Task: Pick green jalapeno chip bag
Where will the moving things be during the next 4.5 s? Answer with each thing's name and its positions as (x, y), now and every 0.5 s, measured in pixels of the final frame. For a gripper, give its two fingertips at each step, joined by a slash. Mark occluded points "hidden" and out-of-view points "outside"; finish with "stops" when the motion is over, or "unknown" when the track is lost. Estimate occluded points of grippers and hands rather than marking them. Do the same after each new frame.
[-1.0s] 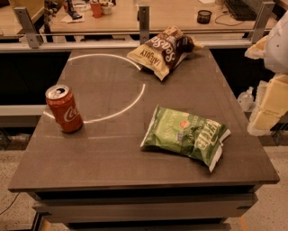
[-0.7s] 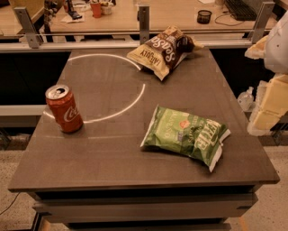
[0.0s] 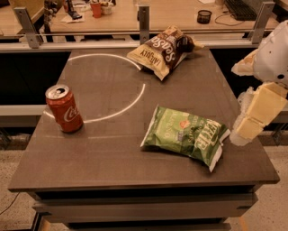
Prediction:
green jalapeno chip bag: (185, 135) (185, 135) (185, 135) (185, 135) (185, 135) (185, 135) (185, 135) (187, 132) (194, 125) (201, 108)
robot gripper: (238, 141)/(233, 70) (209, 150)/(219, 81) (187, 155)/(204, 87) (173, 157)/(192, 92) (169, 161)/(186, 97) (169, 163)/(182, 102) (169, 161)/(178, 106) (172, 147)/(177, 110) (179, 131)/(184, 110) (189, 109)/(193, 91)

